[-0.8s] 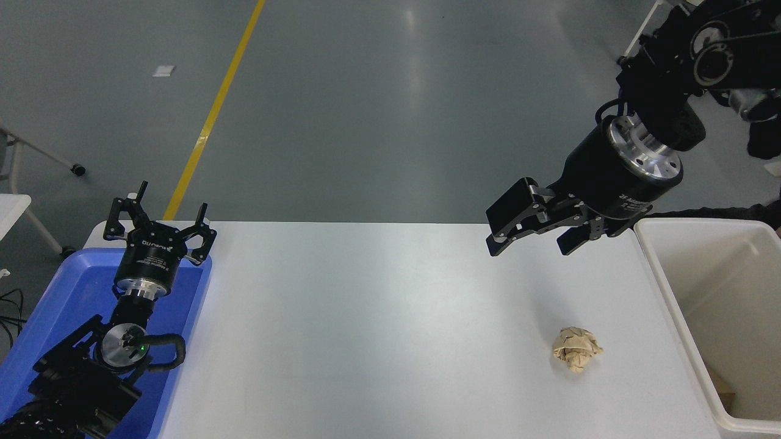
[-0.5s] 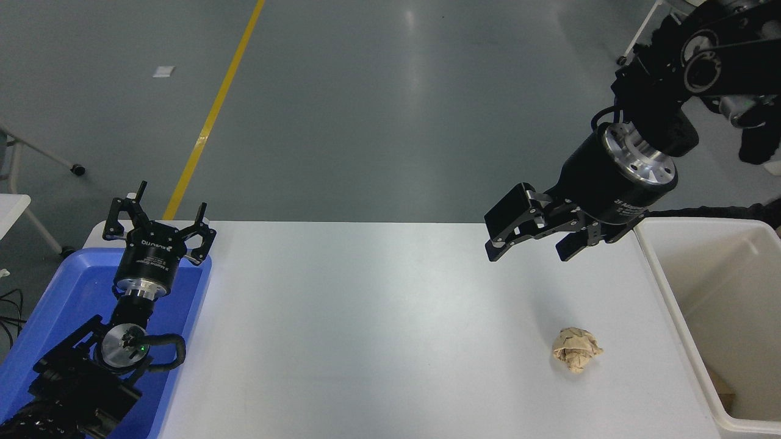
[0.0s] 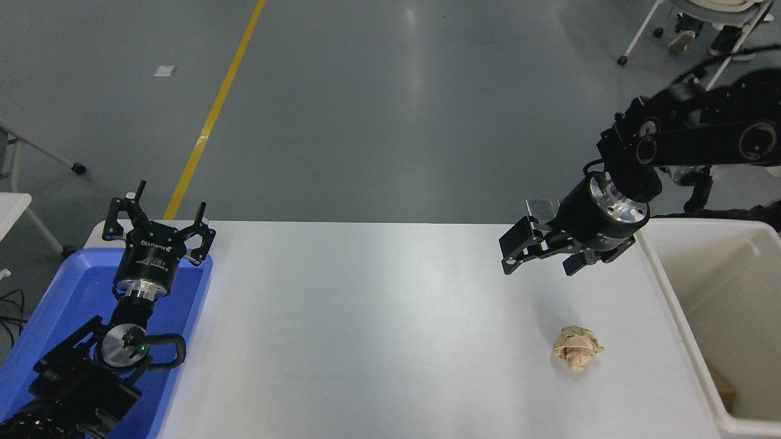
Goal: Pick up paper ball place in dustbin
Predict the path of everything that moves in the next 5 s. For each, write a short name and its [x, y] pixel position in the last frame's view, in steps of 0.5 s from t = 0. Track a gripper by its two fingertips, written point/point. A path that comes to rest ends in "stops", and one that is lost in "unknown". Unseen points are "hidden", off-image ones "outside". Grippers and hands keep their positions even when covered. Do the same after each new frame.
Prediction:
crumpled brown paper ball: [576, 349] [576, 349] [575, 350] [580, 337] [614, 281] [667, 214] [689, 193] hidden [747, 330] [733, 341] hidden
robot's right gripper: [518, 272]/[574, 274] [571, 312]/[621, 314] [562, 341]/[608, 345] [570, 349]/[570, 349] [620, 278]/[620, 278] [674, 208]/[674, 208] [756, 187]/[756, 187] outside [750, 329]/[750, 329] [716, 329]/[763, 364] [736, 268]/outside

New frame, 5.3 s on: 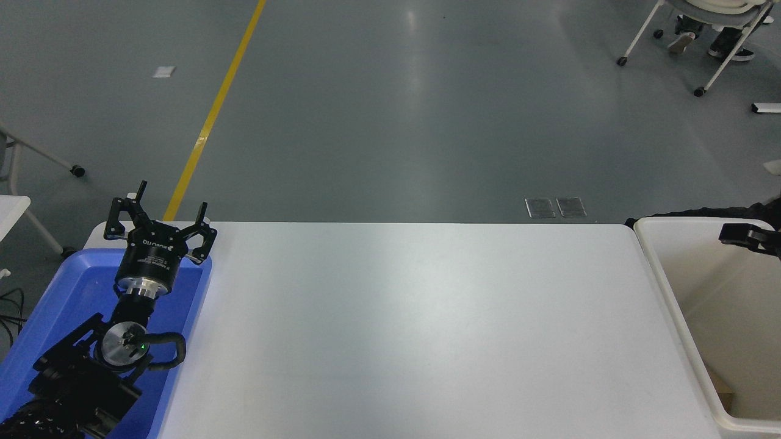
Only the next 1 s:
robot's right gripper: [712, 218]/[773, 230] [556, 238]/[616, 237] [494, 265]/[561, 259]

